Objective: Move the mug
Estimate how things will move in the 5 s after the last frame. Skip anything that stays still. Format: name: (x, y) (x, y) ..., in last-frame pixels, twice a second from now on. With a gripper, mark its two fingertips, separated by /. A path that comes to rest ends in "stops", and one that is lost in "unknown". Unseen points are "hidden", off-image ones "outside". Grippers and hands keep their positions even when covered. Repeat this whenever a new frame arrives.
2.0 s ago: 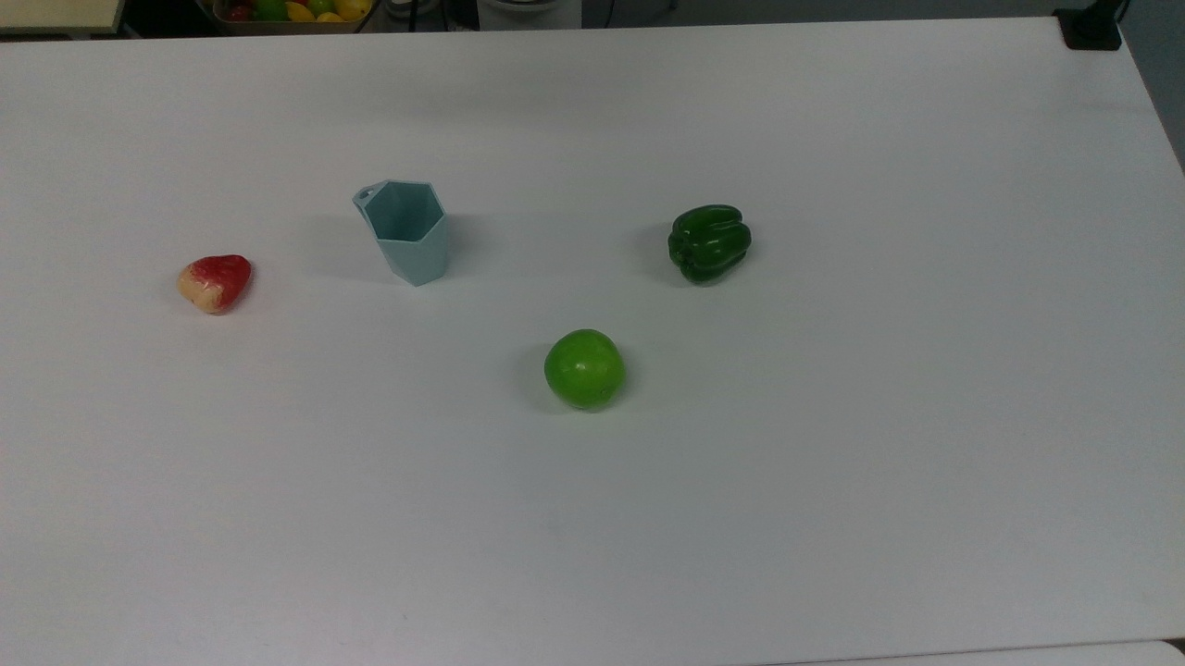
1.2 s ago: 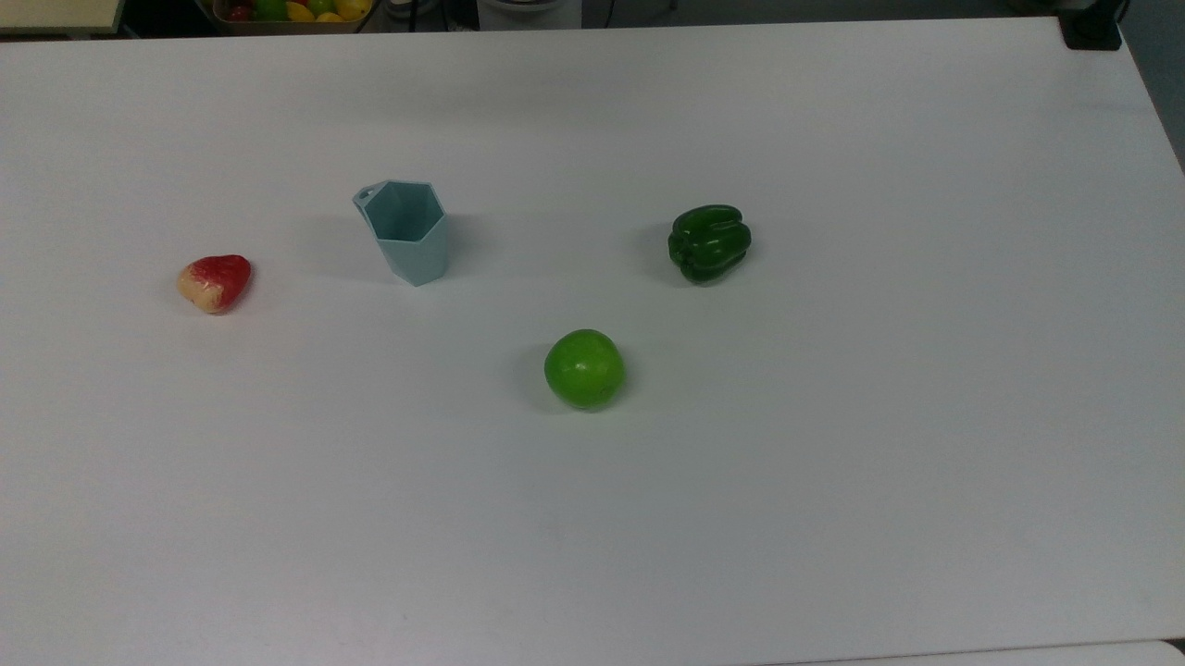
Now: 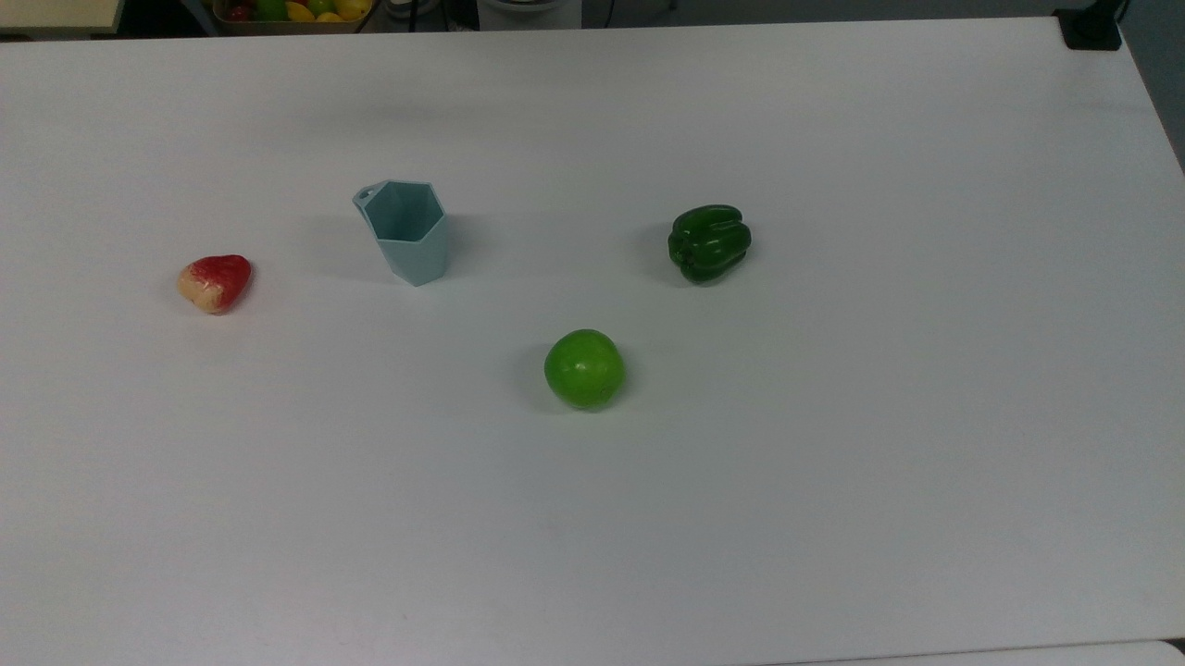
gripper: outside (192, 36)/outside (249, 134)/(319, 75) (299, 187)/(357, 131) (309, 204)/(364, 153) (309, 184)/(365, 135) (314, 197)/(368, 153) (338, 205)/(388, 166) (350, 205)/(393, 172) (354, 218)/(396, 187) (364, 217)/(392, 196)

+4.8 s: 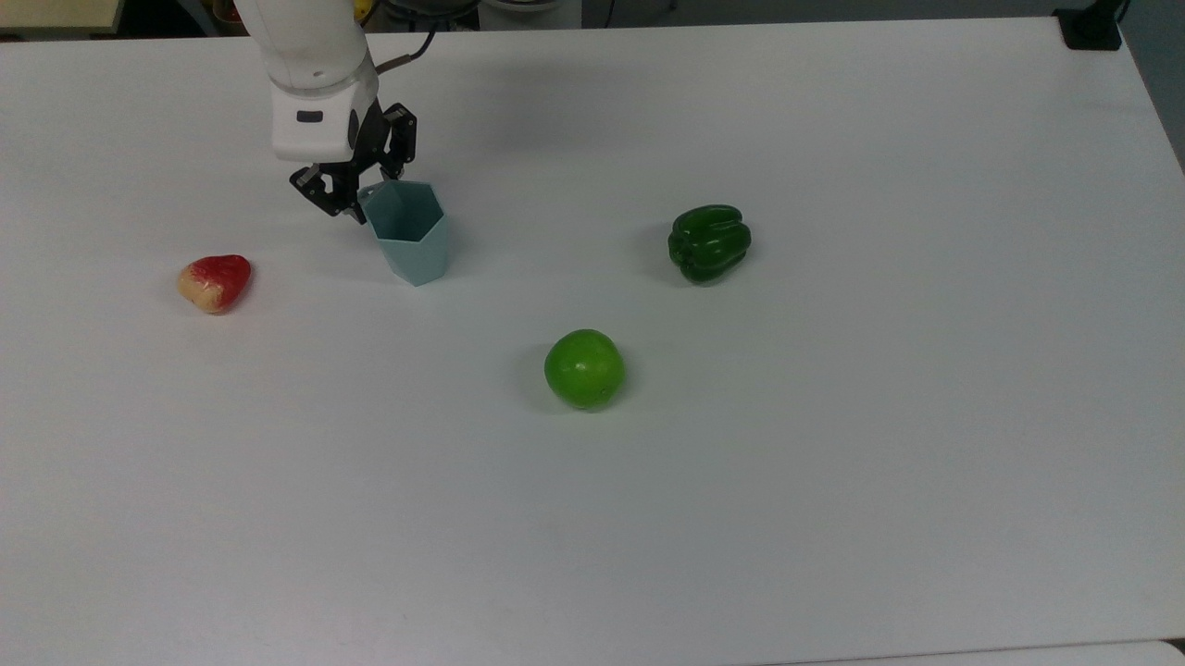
light blue hexagonal mug: (406, 229) (410, 237) (411, 240) (400, 239) (376, 246) (346, 334) (367, 391) (376, 402) stops
gripper: (361, 218)/(395, 193) (366, 215)/(389, 199) (368, 213)/(385, 201) (359, 208)/(378, 197) (349, 209)/(371, 200) (340, 288)/(362, 286) (372, 347)/(394, 345) (362, 355)/(402, 352) (317, 277)/(405, 270) outside outside

